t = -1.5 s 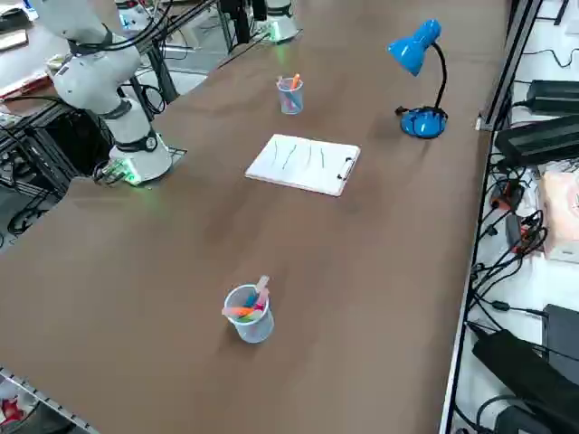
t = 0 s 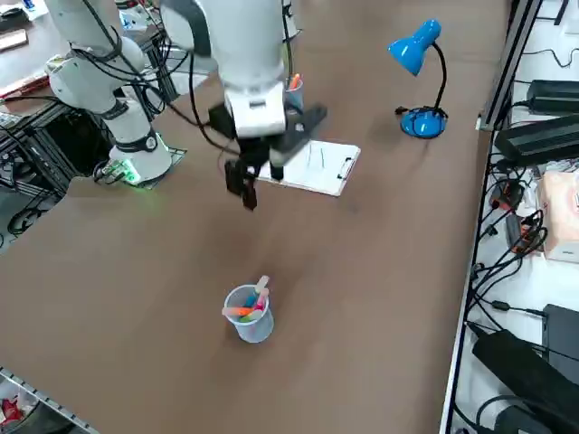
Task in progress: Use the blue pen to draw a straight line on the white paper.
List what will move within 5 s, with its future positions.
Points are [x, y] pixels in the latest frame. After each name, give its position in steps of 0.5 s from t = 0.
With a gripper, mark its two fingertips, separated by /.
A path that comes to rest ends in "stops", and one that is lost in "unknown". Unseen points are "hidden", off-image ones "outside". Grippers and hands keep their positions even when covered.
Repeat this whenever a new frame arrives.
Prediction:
gripper: [250, 207]/[278, 180] [240, 268]/[271, 245] [243, 288]/[274, 270] [241, 294]/[272, 277] [239, 297]/[268, 282] [239, 300]/[267, 287] [237, 302]/[263, 290] [238, 302]/[261, 291] [238, 303]/[260, 292] [237, 303]/[258, 293] [242, 301]/[253, 296]

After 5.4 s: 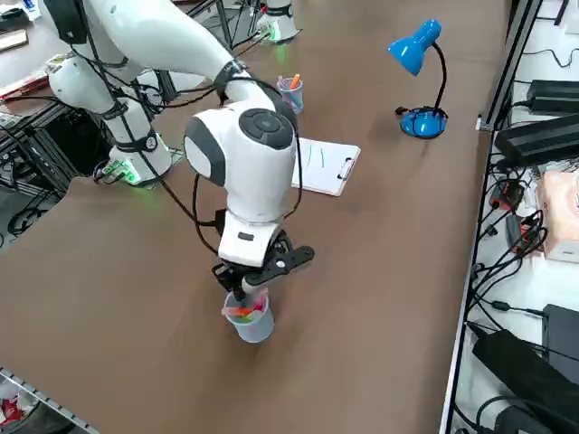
blue pen: [244, 293] [239, 271] [256, 215] [295, 125] [293, 129] [291, 133] [289, 137] [291, 142] [293, 147] [295, 148] [296, 140]
gripper: [241, 296]/[250, 292] [233, 283]/[243, 278] [253, 210]/[260, 204] [297, 120]/[301, 113] [311, 95]/[314, 90] [296, 113]/[297, 109] [291, 133]/[292, 130] [294, 148]/[295, 145] [296, 146]/[298, 143] [298, 143]/[300, 141] [300, 134]/[302, 132]

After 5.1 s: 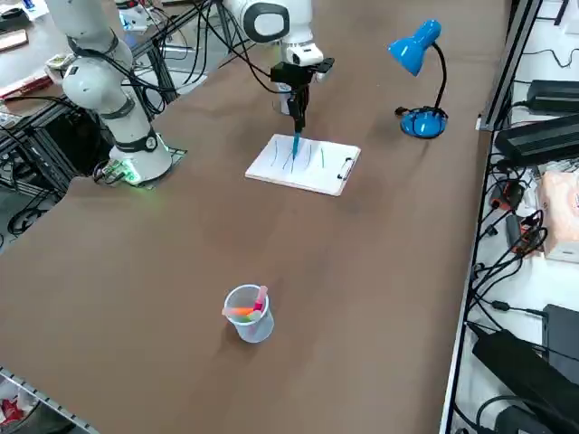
blue pen: [297, 137] [297, 131] [297, 118] [297, 97] [296, 80] [292, 72] [282, 102] [271, 144] [260, 186] [256, 217] [255, 245]
gripper: [300, 131]/[302, 128] [300, 125]/[302, 122] [300, 117]/[302, 114] [299, 95]/[301, 92] [300, 70]/[302, 67] [294, 62]/[296, 59] [288, 74]/[290, 70] [280, 115]/[282, 113] [266, 174]/[268, 171] [253, 240]/[256, 235] [260, 249]/[263, 243]

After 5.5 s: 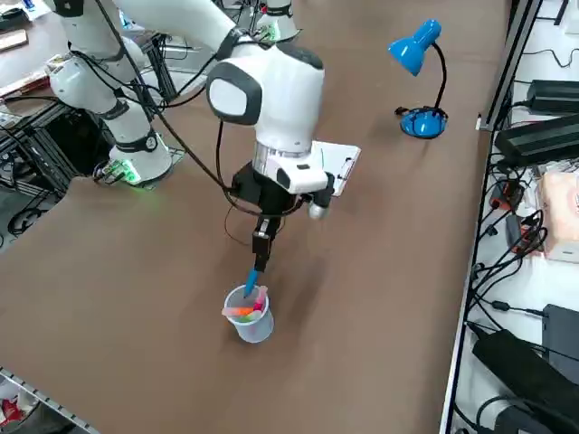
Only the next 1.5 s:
blue pen: [254, 272] [254, 281] [254, 290] [254, 298]
gripper: [260, 267]/[263, 261] [258, 278]/[262, 269] [264, 275]/[275, 247] [285, 199]/[299, 169]

